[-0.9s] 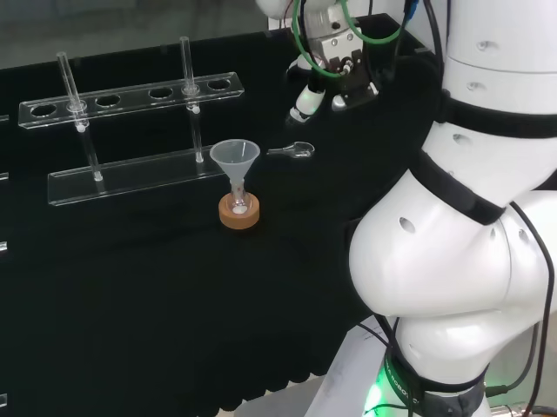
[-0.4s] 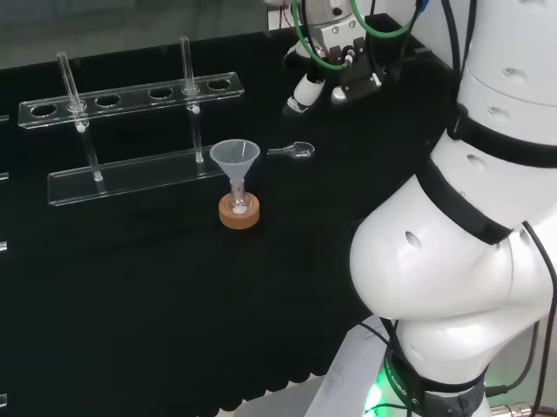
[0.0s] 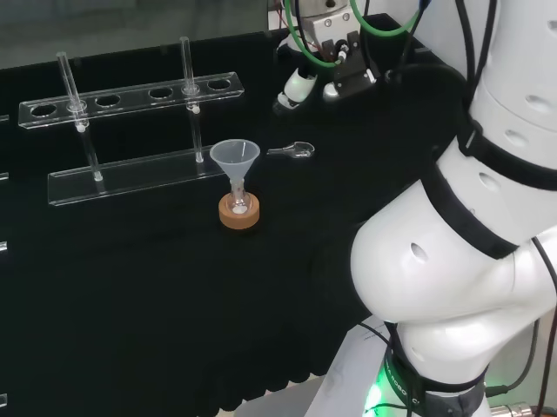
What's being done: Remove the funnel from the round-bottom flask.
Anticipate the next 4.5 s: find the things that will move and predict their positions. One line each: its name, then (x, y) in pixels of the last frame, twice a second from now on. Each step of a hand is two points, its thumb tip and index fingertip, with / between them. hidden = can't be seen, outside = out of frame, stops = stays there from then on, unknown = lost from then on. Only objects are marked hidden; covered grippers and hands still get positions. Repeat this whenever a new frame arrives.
translucent plastic funnel: (235, 162) (235, 162) (235, 162) (235, 162) (235, 162) (235, 162) (235, 162) (234, 162) (235, 160) (233, 149)
five-fingered robot hand: (278, 109)/(278, 58) (246, 127)/(249, 75) (223, 147)/(228, 92) (216, 157)/(220, 104) (215, 165)/(217, 115) (216, 174)/(214, 126) (219, 178)/(218, 132) (222, 182)/(222, 138) (226, 181)/(224, 139) (225, 171)/(223, 129)

